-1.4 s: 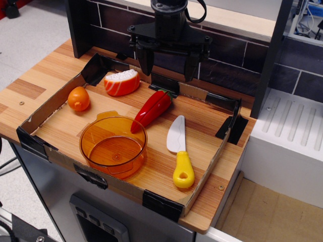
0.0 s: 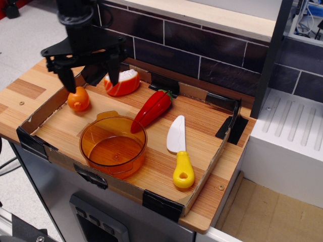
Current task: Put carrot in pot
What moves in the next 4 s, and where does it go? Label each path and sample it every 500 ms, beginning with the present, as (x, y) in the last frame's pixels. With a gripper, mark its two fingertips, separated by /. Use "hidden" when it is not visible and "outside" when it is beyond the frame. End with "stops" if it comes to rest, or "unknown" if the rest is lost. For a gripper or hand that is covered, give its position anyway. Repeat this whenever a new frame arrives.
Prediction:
orange toy carrot: (79, 99) (79, 99) (79, 99) (81, 99) (90, 100) (99, 100) (109, 111) (123, 142) (128, 148)
black robot gripper: (73, 93)/(115, 85) (67, 103)/(107, 95) (64, 106)/(102, 100) (64, 113)/(102, 107) (74, 114)/(110, 110) (83, 115)/(118, 113) (92, 126)/(126, 126) (87, 137)/(130, 138) (93, 95)/(141, 93)

